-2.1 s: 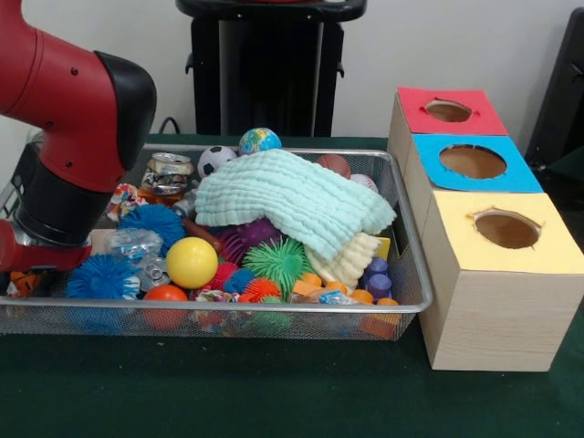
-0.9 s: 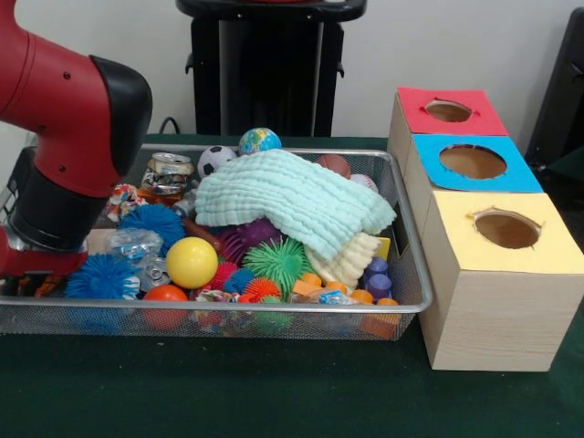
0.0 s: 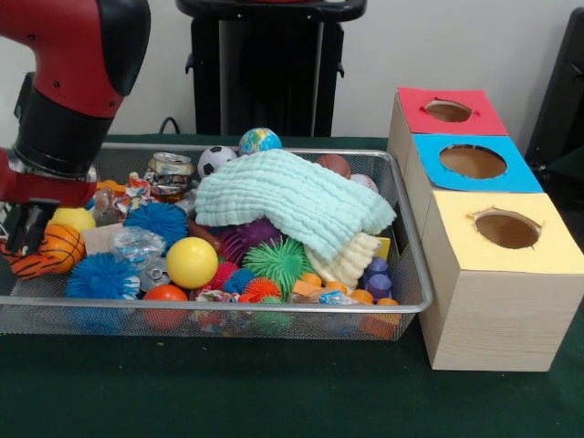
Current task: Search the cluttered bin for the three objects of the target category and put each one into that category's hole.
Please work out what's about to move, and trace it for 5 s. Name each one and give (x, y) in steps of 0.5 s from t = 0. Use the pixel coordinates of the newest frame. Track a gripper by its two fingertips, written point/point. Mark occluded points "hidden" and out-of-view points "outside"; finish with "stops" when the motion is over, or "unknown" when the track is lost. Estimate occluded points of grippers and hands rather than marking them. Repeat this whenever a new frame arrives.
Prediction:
orange striped plush tiger: (31, 259) (35, 247) (53, 221) (96, 204) (167, 183) (229, 167) (285, 147) (342, 133) (398, 119) (436, 97) (452, 76)
small orange basketball: (60, 248) (62, 244) (65, 232) (89, 220) (116, 201) stops
gripper: (12, 257)/(12, 257) (22, 232)/(22, 232) (42, 212)/(42, 212) (92, 191)/(92, 191) (151, 175)/(151, 175) (212, 162)/(212, 162) (276, 142)/(276, 142) (330, 124)/(330, 124) (395, 115)/(395, 115) (434, 96)/(434, 96) (458, 75)/(458, 75)

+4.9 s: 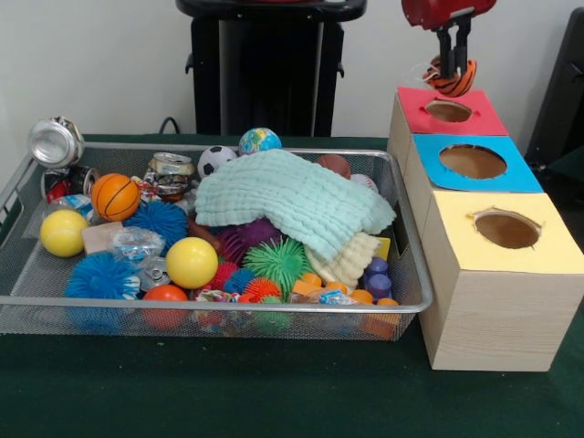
orange striped plush tiger: (452, 78) (453, 70) (448, 62) (429, 63) (427, 73) (430, 78) (430, 80) (432, 85) (436, 86) (442, 87) (449, 90)
gripper: (455, 76)/(455, 76) (467, 68)/(467, 68) (450, 64)/(450, 64) (429, 66)/(429, 66) (430, 82)/(430, 82) (435, 87)/(435, 87) (429, 94)/(429, 94) (435, 106)/(435, 106) (445, 106)/(445, 106) (452, 107)/(452, 107) (456, 108)/(456, 108)

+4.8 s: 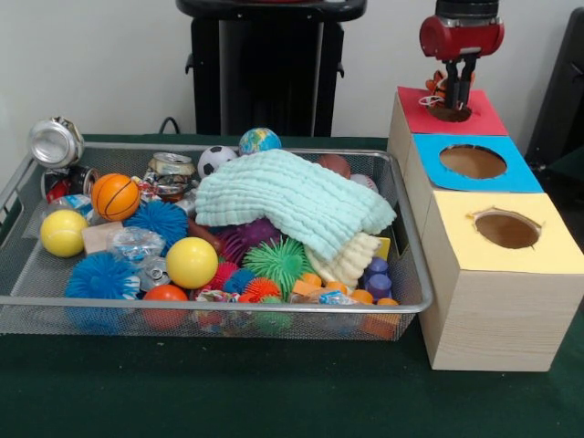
orange striped plush tiger: (448, 89) (450, 90) (449, 90) (451, 92) (450, 95) (453, 98) (456, 102) (454, 108) stops
gripper: (456, 107)/(456, 107) (454, 110)/(454, 110) (453, 108)/(453, 108) (454, 109)/(454, 109) (449, 108)/(449, 108) (458, 106)/(458, 106) (459, 116)/(459, 116) (460, 122)/(460, 122) stops

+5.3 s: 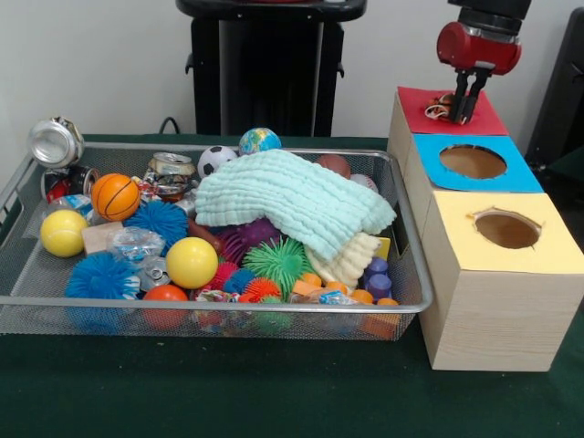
gripper: (459, 120)/(459, 120) (449, 113)/(449, 113) (443, 108)/(443, 108) (444, 122)/(444, 122) (445, 122)/(445, 122) (452, 123)/(445, 122) (460, 122)/(441, 121) (460, 121)/(442, 119) (461, 113)/(441, 111) (462, 108)/(441, 105) (464, 104)/(443, 100)

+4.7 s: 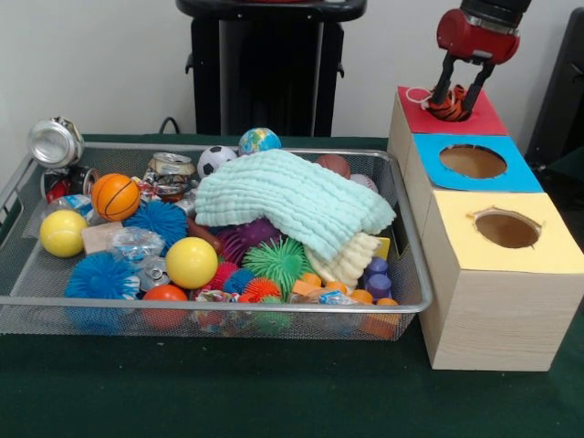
orange striped plush tiger: (448, 104) (448, 100) (446, 94) (445, 94) (447, 92) (452, 104) stops
gripper: (462, 108)/(441, 104) (465, 100)/(445, 96) (462, 90)/(442, 86) (461, 89)/(441, 85) (463, 88)/(443, 84) (475, 72)/(454, 69) (475, 66)/(455, 62) (466, 69)/(447, 65) (442, 85)/(424, 82) (429, 88)/(429, 88) (433, 86)/(433, 86)

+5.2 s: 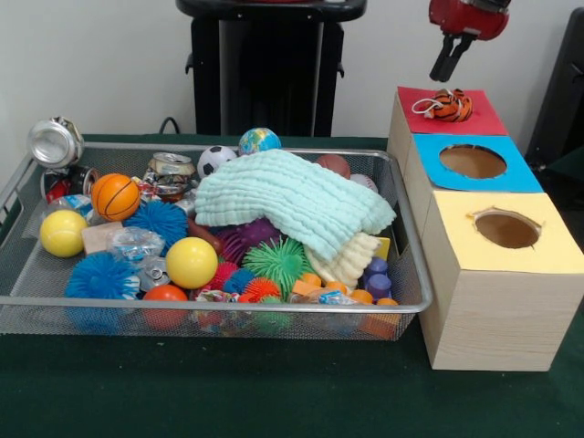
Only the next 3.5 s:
gripper: (438, 80)/(438, 80) (458, 76)/(458, 76) (463, 91)/(463, 91) (462, 92)/(462, 92) (464, 92)/(464, 92) (461, 81)/(461, 81) (458, 67)/(458, 67) (464, 76)/(464, 76)

